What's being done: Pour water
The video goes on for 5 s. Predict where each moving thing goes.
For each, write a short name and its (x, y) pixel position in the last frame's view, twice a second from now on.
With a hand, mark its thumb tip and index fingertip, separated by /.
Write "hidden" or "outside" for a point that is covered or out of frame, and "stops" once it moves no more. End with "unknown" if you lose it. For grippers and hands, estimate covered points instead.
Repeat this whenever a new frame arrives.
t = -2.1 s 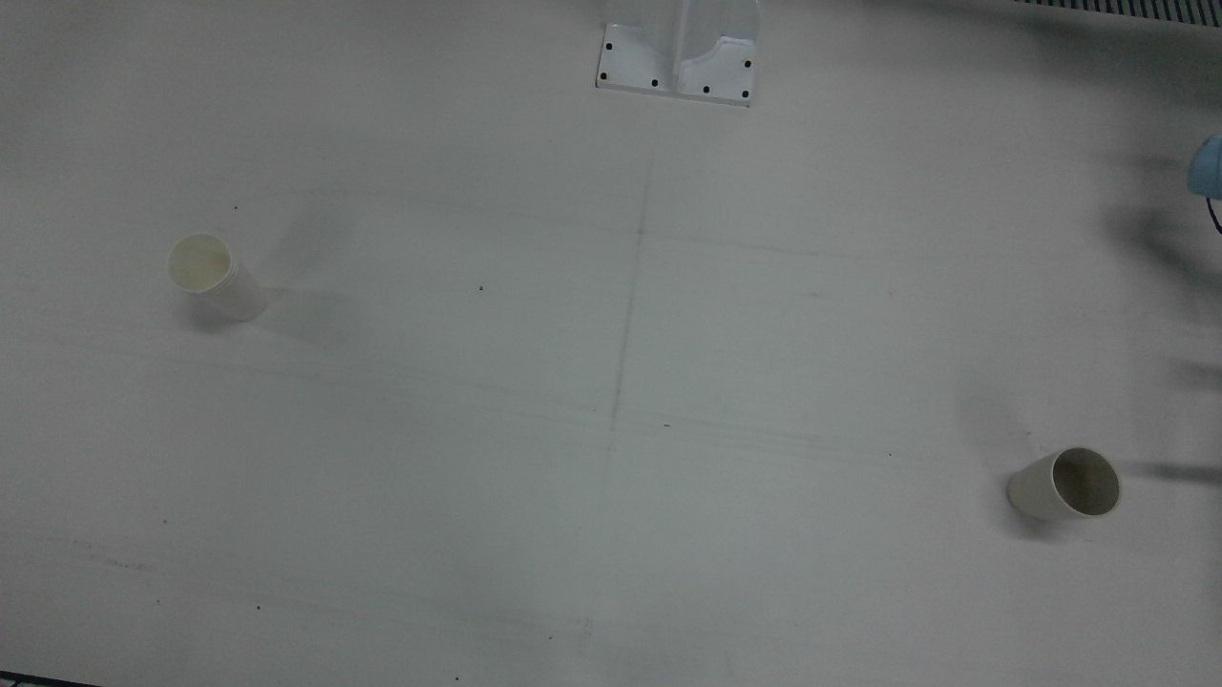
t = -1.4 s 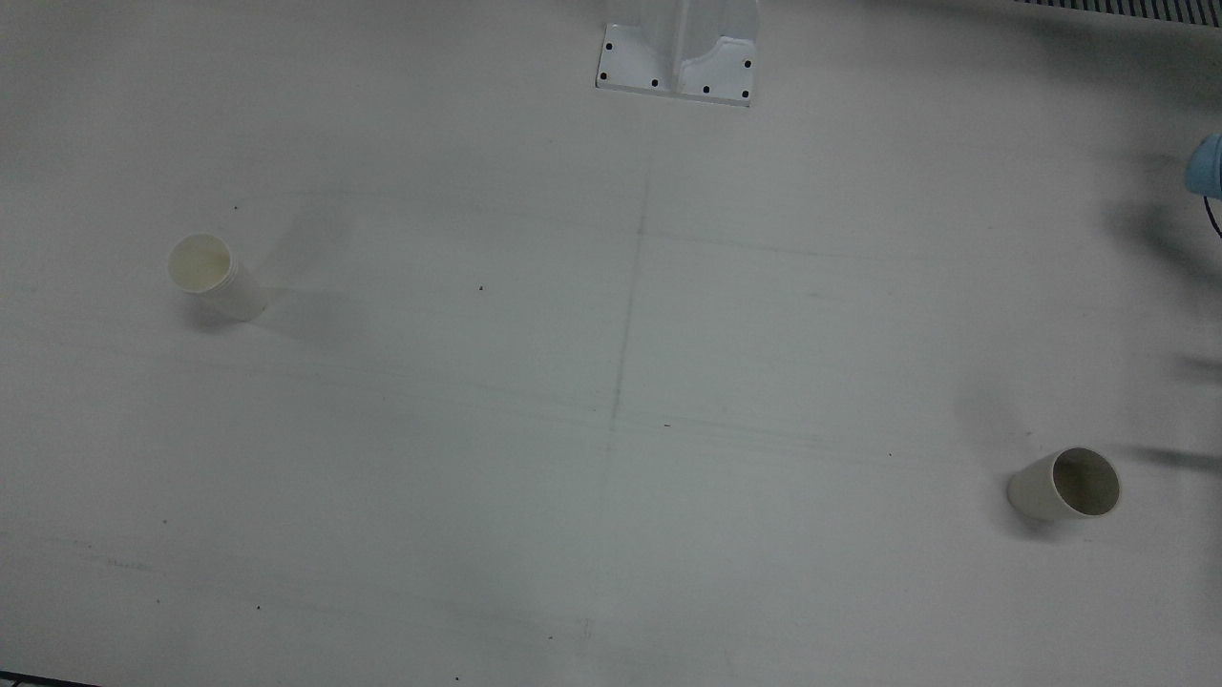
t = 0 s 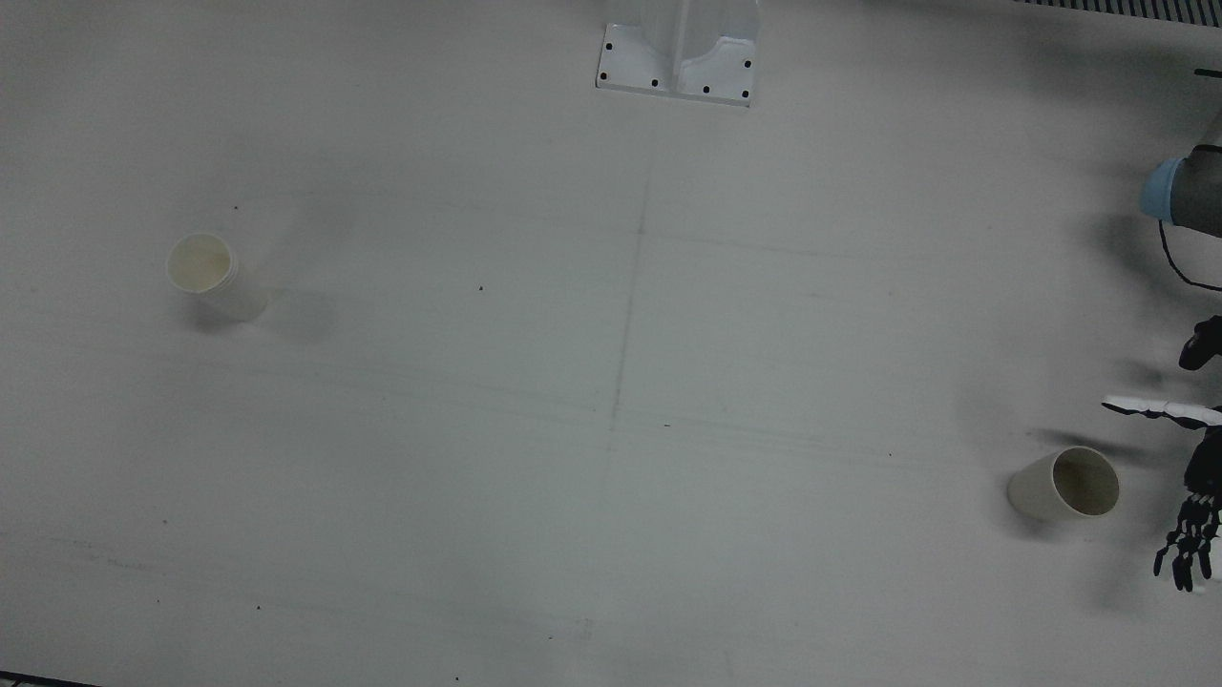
beige paper cup: (1064, 485) (1064, 485) (1064, 485) (1064, 485) (1064, 485) (1064, 485) (1065, 485) (1078, 487) (1091, 493) (1103, 499) (1114, 502)
right robot hand: (1104, 401)/(1199, 588) (1080, 404)/(1165, 589) (1057, 407)/(1130, 590) (1034, 410)/(1096, 592) (1031, 425)/(1078, 568) (1029, 440)/(1061, 543) (1029, 455)/(1047, 520) (1040, 460)/(1054, 512) (1053, 463)/(1068, 519) (1065, 467)/(1082, 527) (1075, 469)/(1093, 531)

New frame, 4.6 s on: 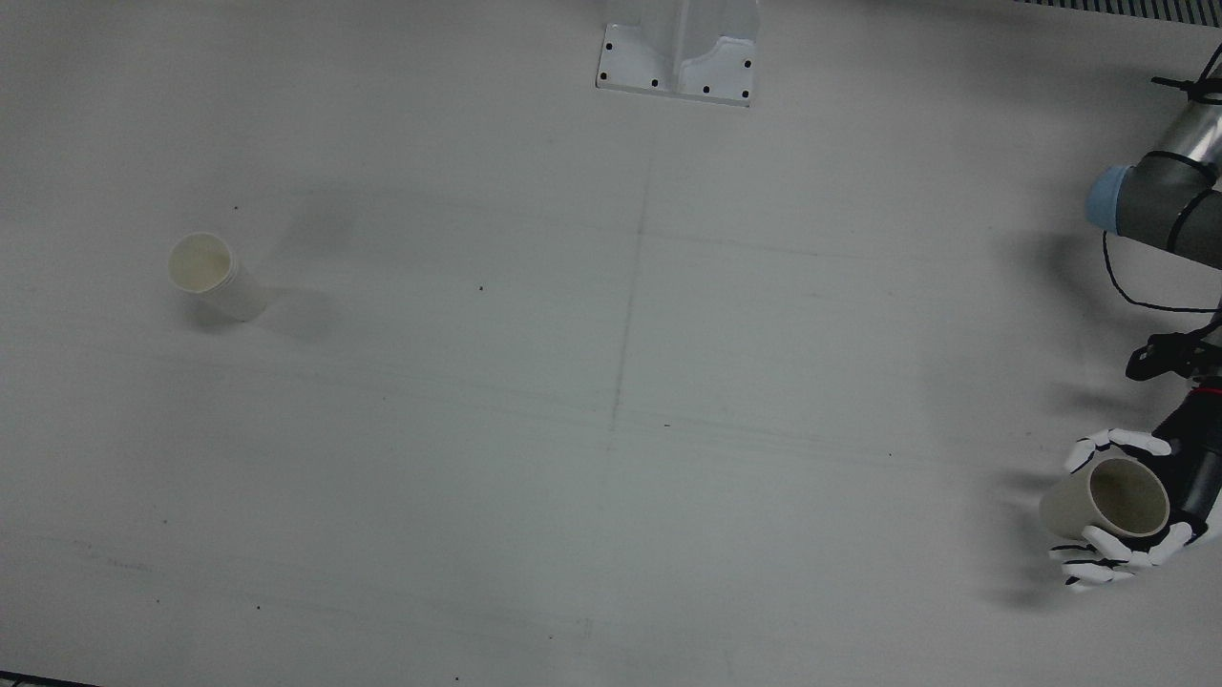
beige paper cup: (1106, 500) (1116, 502) (1126, 504) (1136, 506) (1148, 507) (1160, 507) (1169, 507) (1173, 503) (1176, 498) (1179, 493) (1192, 493)
left robot hand: outside outside outside outside outside outside outside outside outside (31, 235)/(0, 353) (53, 218)/(0, 343)
right robot hand: (1067, 468)/(1085, 529) (1076, 470)/(1095, 531) (1085, 472)/(1106, 534) (1094, 473)/(1117, 536) (1105, 473)/(1131, 536) (1116, 473)/(1144, 536) (1124, 472)/(1153, 534) (1129, 469)/(1158, 530) (1134, 464)/(1161, 526) (1140, 458)/(1164, 521) (1155, 458)/(1181, 521)

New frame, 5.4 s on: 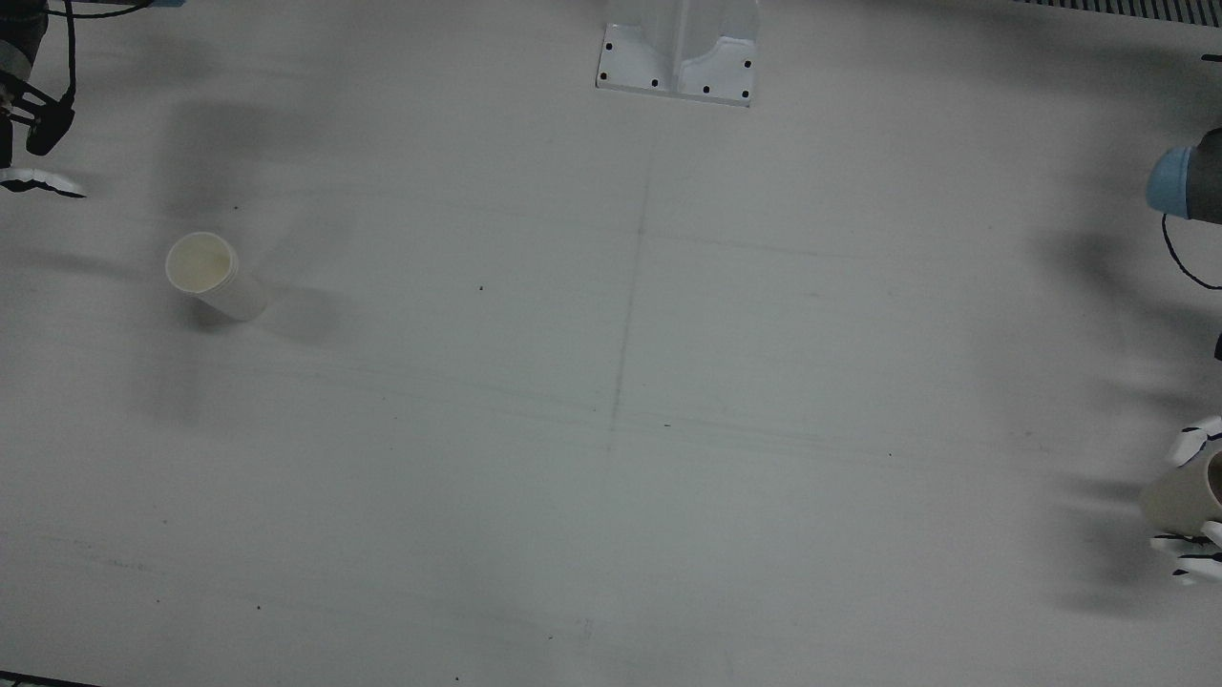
left robot hand: (84, 195)/(0, 328) (89, 205)/(0, 335) (93, 216)/(0, 343) (142, 209)/(17, 349) (144, 212)/(21, 357) (133, 217)/(26, 363) (142, 214)/(49, 363) (152, 211)/(72, 363) (160, 206)/(76, 357) (168, 199)/(57, 345) (175, 191)/(39, 333)
right robot hand: (1172, 462)/(1203, 525) (1173, 462)/(1204, 525) (1174, 462)/(1205, 525) (1177, 460)/(1209, 523) (1183, 457)/(1214, 521) (1189, 453)/(1218, 518) (1194, 449)/(1219, 516) (1198, 445)/(1220, 513) (1201, 443)/(1220, 511) outside outside

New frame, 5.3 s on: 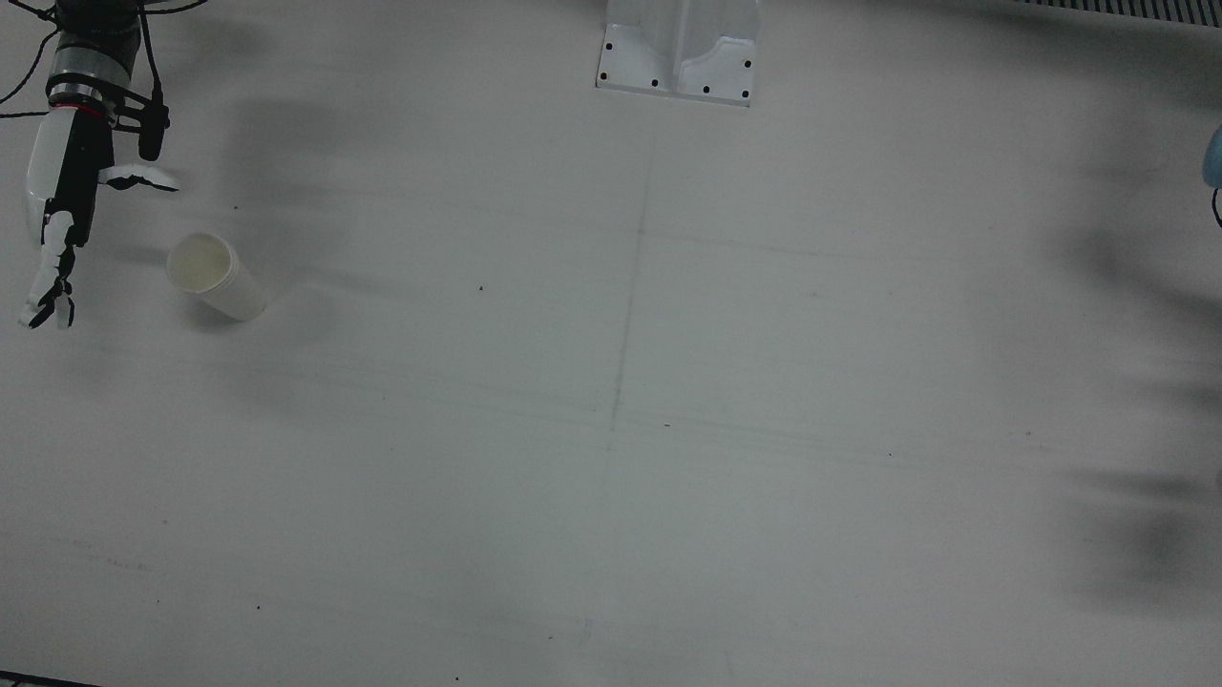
left robot hand: (180, 187)/(29, 326) (177, 189)/(32, 317) (178, 191)/(38, 310) (194, 193)/(73, 313) (206, 198)/(92, 318) (213, 204)/(92, 326) (218, 212)/(94, 334) (220, 223)/(99, 343) (230, 232)/(111, 352) (241, 241)/(123, 361) (252, 246)/(137, 368)

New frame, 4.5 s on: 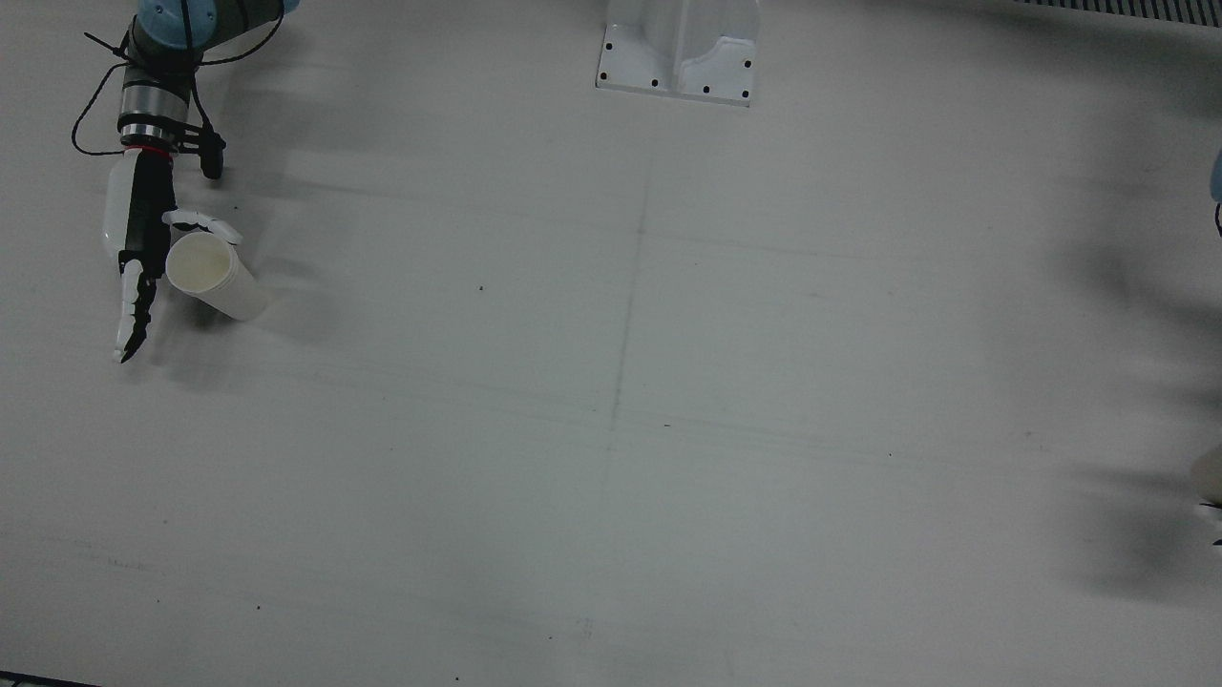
white paper cup: (216, 277) (218, 278) (222, 279) (226, 280) (230, 280) (233, 277) (236, 273) (228, 261) (217, 246) (203, 235) (179, 228)
beige paper cup: (1220, 473) (1220, 473) (1220, 473) (1220, 473) (1220, 473) (1220, 473) (1220, 473) (1220, 473) (1220, 473) (1205, 468) (1152, 449)
left robot hand: (241, 240)/(122, 361) (251, 246)/(136, 367) (262, 248)/(152, 371) (272, 248)/(170, 371) (282, 248)/(189, 372) (288, 245)/(203, 363) (293, 241)/(216, 351) (282, 231)/(214, 329) (268, 220)/(209, 306) (259, 211)/(196, 288) (263, 208)/(162, 280)
right robot hand: (1220, 431)/(1220, 500) (1220, 431)/(1220, 500) (1220, 431)/(1220, 500) (1220, 431)/(1220, 500) (1220, 431)/(1220, 500) (1220, 431)/(1220, 500) (1220, 431)/(1220, 500) (1220, 431)/(1220, 500) (1220, 431)/(1220, 500) (1201, 426)/(1200, 494) (1137, 406)/(1133, 473)

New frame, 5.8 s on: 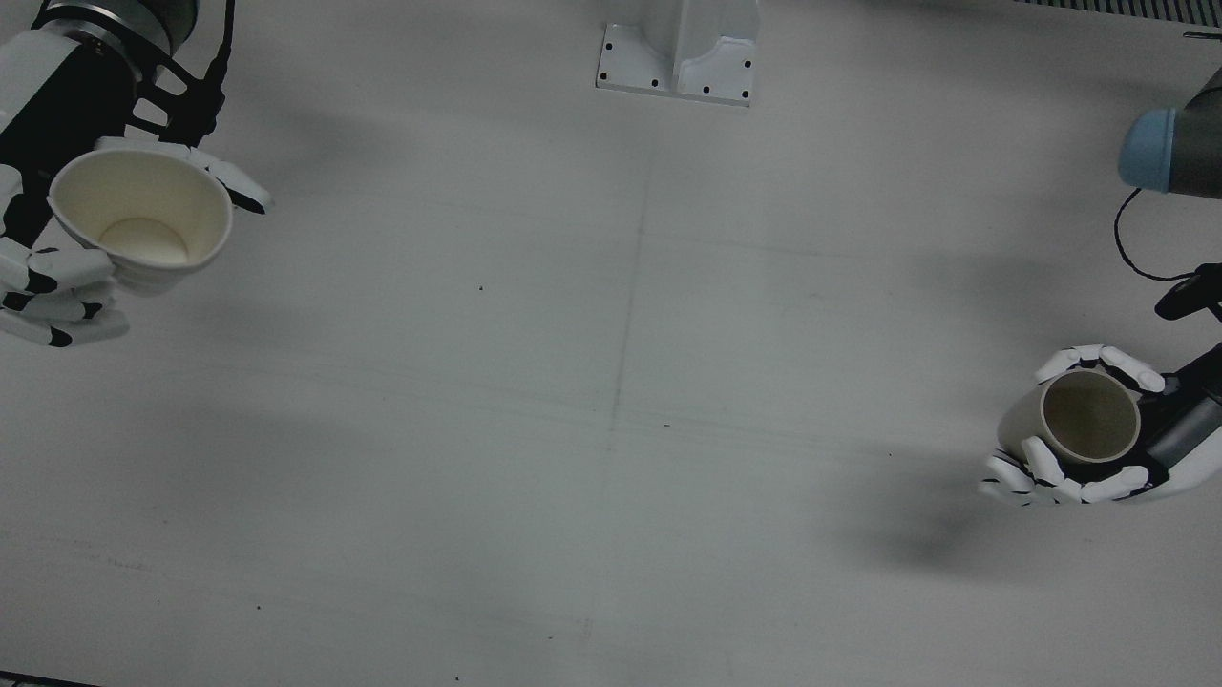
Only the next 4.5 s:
white paper cup: (141, 218) (288, 211) (435, 205) (550, 179) (497, 72) (380, 14) (324, 18) (282, 35) (281, 66) (297, 102)
beige paper cup: (1071, 420) (902, 351) (733, 282) (586, 222) (560, 226) (595, 303) (640, 303) (687, 286) (675, 253) (638, 213)
left robot hand: (269, 204)/(111, 267) (394, 199)/(266, 259) (518, 195)/(422, 251) (614, 175)/(545, 220) (555, 91)/(480, 97) (431, 15)/(302, 16) (383, 32)/(250, 23) (353, 69)/(225, 50) (354, 106)/(228, 91) (370, 142)/(244, 139)
right robot hand: (1039, 376)/(1029, 441) (887, 308)/(858, 375) (736, 239)/(687, 308) (603, 180)/(539, 247) (576, 183)/(514, 238) (604, 255)/(549, 316) (648, 252)/(594, 316) (695, 233)/(640, 299) (685, 201)/(627, 265) (653, 165)/(591, 223)

